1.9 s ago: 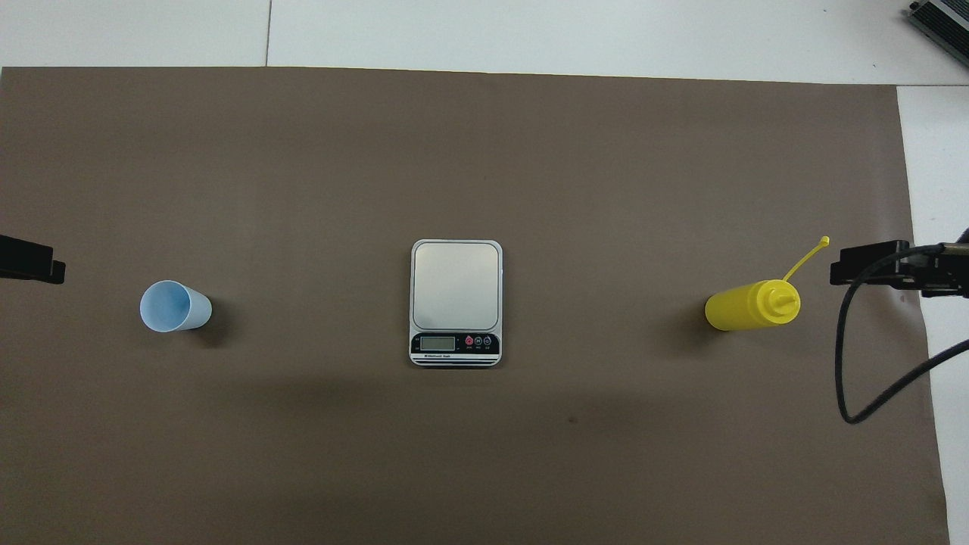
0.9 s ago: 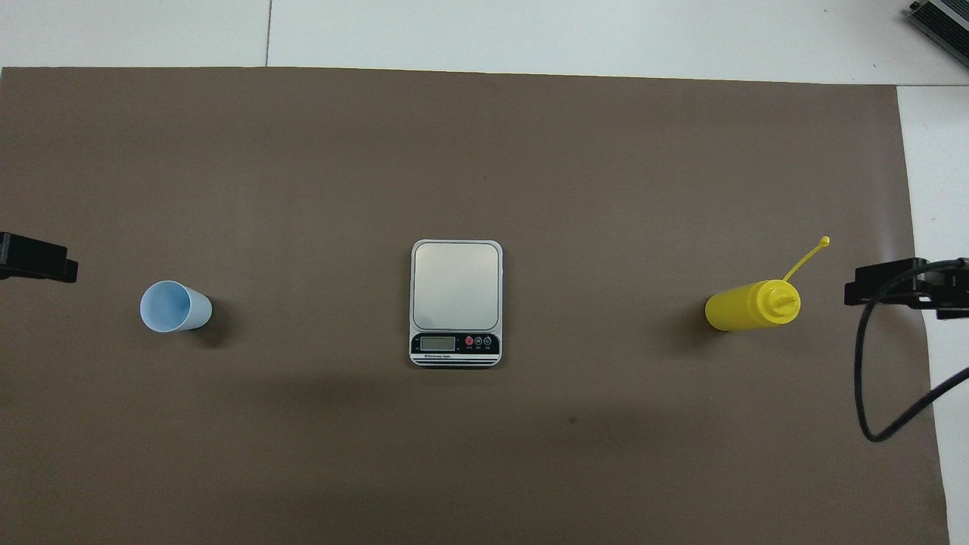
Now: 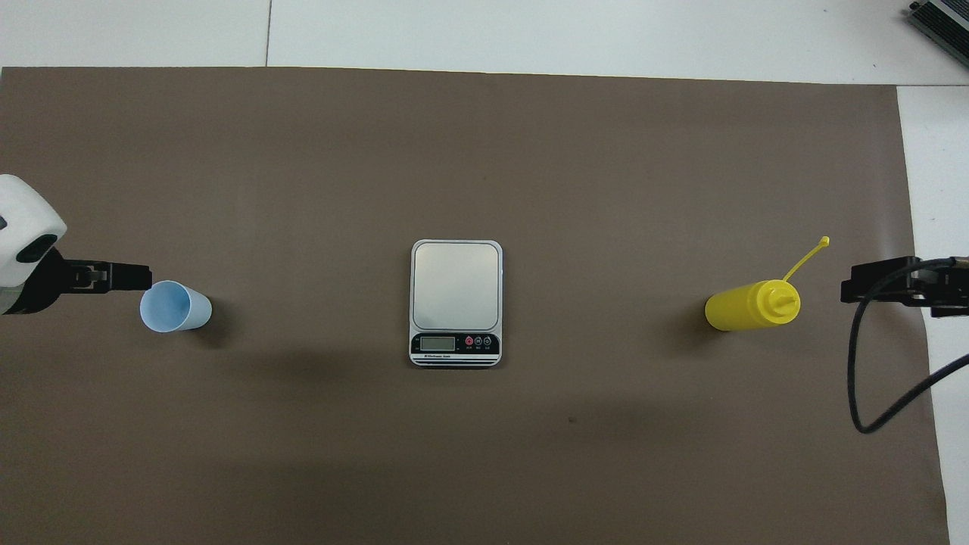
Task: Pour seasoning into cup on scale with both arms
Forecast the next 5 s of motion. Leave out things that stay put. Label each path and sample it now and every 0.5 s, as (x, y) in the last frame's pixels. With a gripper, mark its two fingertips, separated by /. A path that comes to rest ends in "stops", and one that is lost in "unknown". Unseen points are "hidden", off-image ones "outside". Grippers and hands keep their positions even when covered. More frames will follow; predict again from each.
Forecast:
robot's left gripper: (142, 278)/(69, 278) (190, 290)/(125, 289) (216, 290)/(156, 288) (221, 295)/(163, 292) (224, 301)/(166, 298) (225, 303)/(167, 301) (226, 305)/(173, 303) (218, 304)/(181, 301) (202, 304)/(174, 302) (199, 304)/(187, 303) (193, 300)/(191, 300)

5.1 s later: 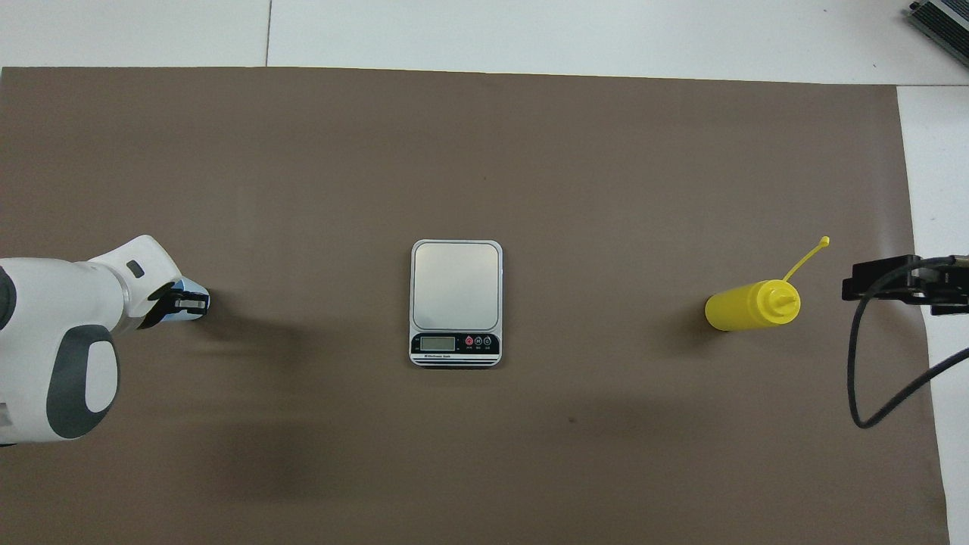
light blue cup: (176, 298) (185, 283) (251, 259) (308, 267) (384, 280) (402, 271) (422, 269) hidden hidden hidden hidden
robot's left gripper: (193, 296)/(190, 296) (216, 264)/(214, 263) (304, 256)/(302, 256) (375, 275)/(372, 276) (400, 273)/(397, 273) (423, 263)/(421, 263) (456, 260)/(453, 261) (456, 260)/(453, 260) (460, 265)/(457, 265) (467, 271)/(465, 272) (467, 271)/(465, 272)
robot's right gripper: (935, 303)/(850, 290) (933, 303)/(849, 289) (936, 296)/(851, 283) (938, 282)/(852, 269) (940, 278)/(855, 264) (944, 263)/(859, 249) (944, 251)/(859, 237) stops

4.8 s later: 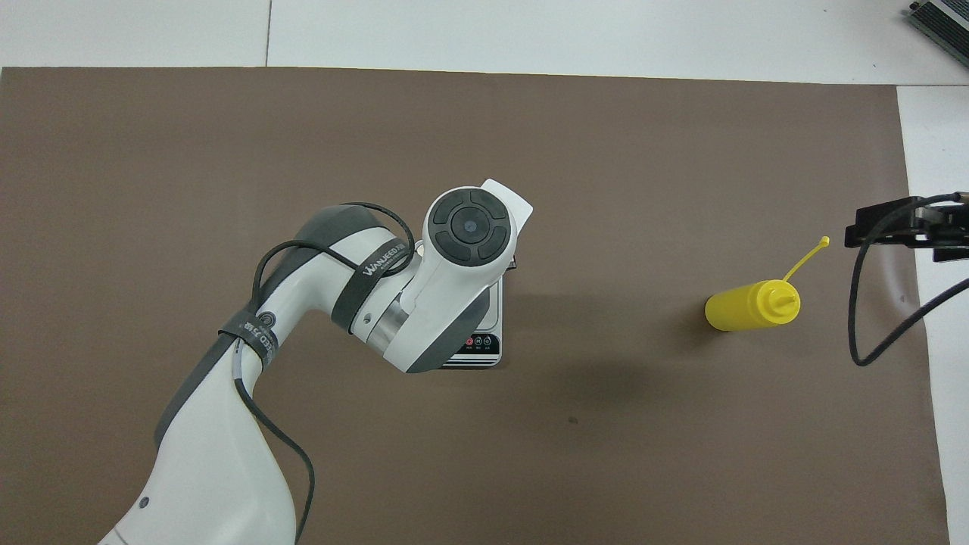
robot's left gripper: (468, 272)/(465, 272) (472, 270)/(454, 273) (467, 275)/(446, 278) (473, 271)/(450, 274) (481, 269)/(457, 273) (469, 260)/(443, 264) (419, 250)/(388, 255) (292, 245)/(253, 247) (131, 240)/(85, 240) (92, 262)/(40, 260) (124, 274)/(69, 272)
robot's right gripper: (937, 249)/(853, 237) (936, 250)/(852, 237) (930, 257)/(848, 244) (937, 279)/(856, 264) (933, 273)/(853, 261) (905, 267)/(830, 267) (886, 269)/(820, 276) (879, 276)/(821, 292) (879, 276)/(828, 309) (871, 279)/(829, 321) (857, 284)/(821, 332)

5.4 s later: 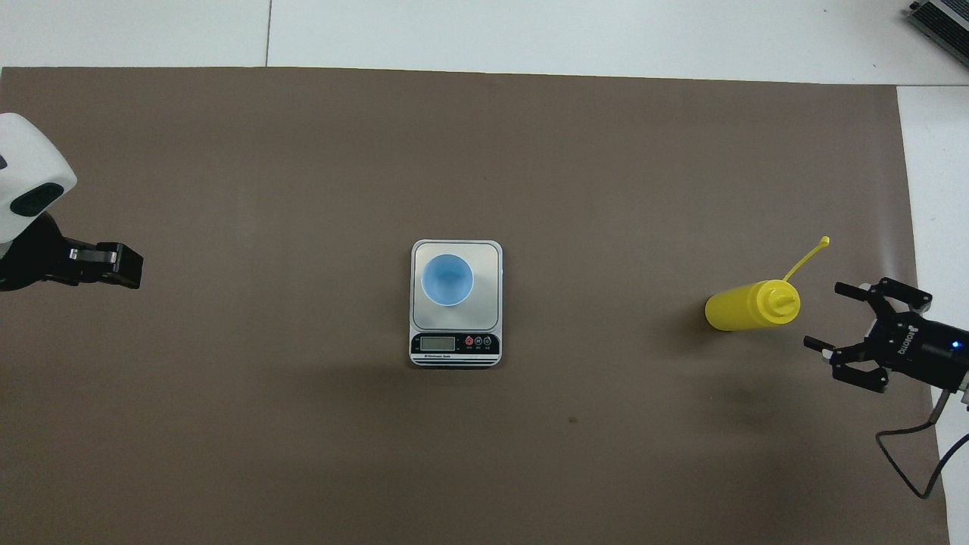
yellow squeeze bottle: (753, 304) (753, 304) (753, 304) (753, 304) (753, 304) (750, 304) (747, 303) (699, 280) (633, 266) (557, 282) (531, 288)
robot's left gripper: (131, 277)/(74, 275) (114, 295)/(52, 294) (120, 293)/(30, 292) (124, 293)/(35, 292) (122, 293)/(33, 292) (110, 292)/(20, 293) (110, 292)/(20, 293) (111, 294)/(21, 296) (130, 261)/(45, 262) (140, 230)/(60, 236) (130, 226)/(50, 235)
robot's right gripper: (835, 287)/(806, 337) (815, 288)/(790, 339) (796, 285)/(773, 336) (769, 285)/(748, 334) (760, 280)/(740, 330) (750, 283)/(733, 325) (740, 283)/(728, 314) (701, 250)/(688, 282) (627, 245)/(612, 277) (548, 261)/(531, 293) (527, 270)/(511, 302)

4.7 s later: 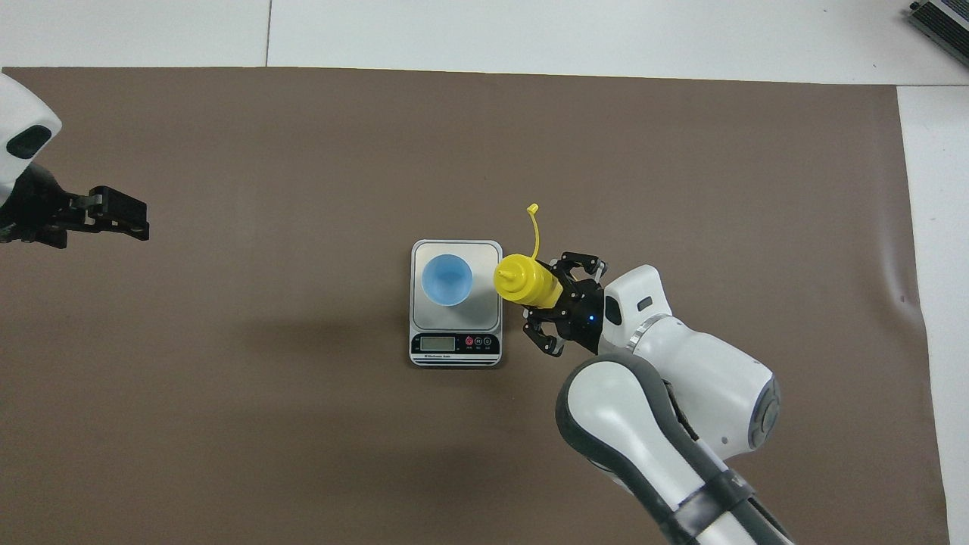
yellow squeeze bottle: (539, 286) (525, 289) (527, 285) (538, 283) (540, 278) (541, 281) (547, 287) (568, 281) (556, 280) (533, 284) (529, 283)
robot's left gripper: (139, 230)/(61, 238) (132, 225)/(51, 232) (121, 227)/(38, 235) stops
robot's right gripper: (538, 266)/(521, 298) (523, 268)/(508, 300) (531, 260)/(520, 293) (537, 263)/(530, 297) (542, 258)/(531, 294) (540, 261)/(528, 296) (544, 262)/(534, 295) (570, 257)/(560, 291) (543, 261)/(536, 293) (529, 262)/(525, 292) (531, 256)/(529, 285)

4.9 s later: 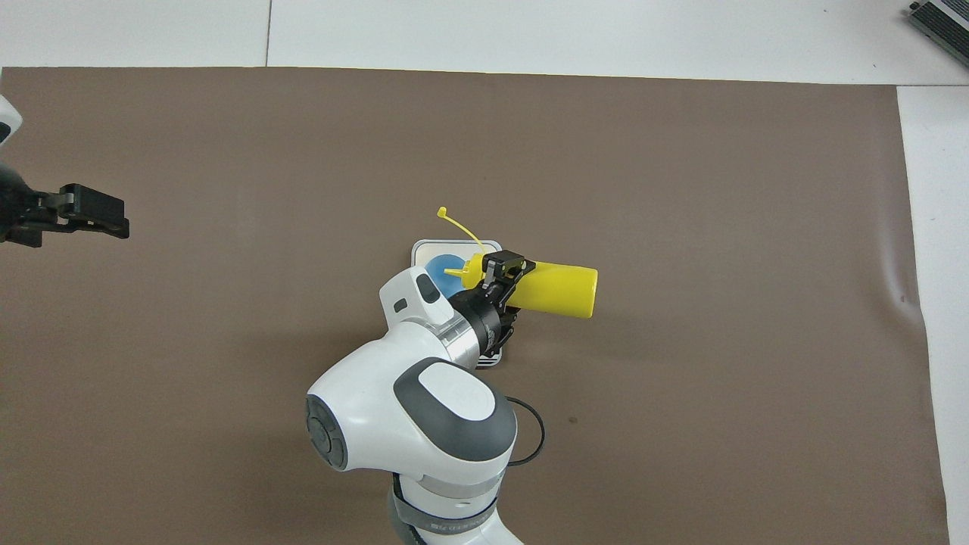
yellow squeeze bottle: (528, 283) (531, 284) (533, 285) (546, 278) (570, 269) (600, 264) (637, 257) (656, 260) (677, 259) (696, 249) (704, 247)
robot's right gripper: (532, 257)/(530, 286) (529, 257)/(528, 285) (530, 264)/(530, 291) (541, 254)/(538, 281) (586, 245)/(572, 274) (625, 240)/(607, 267) (660, 229)/(639, 255) (678, 242)/(656, 265) (694, 238)/(670, 261) (710, 233)/(682, 253) (721, 233)/(695, 255)

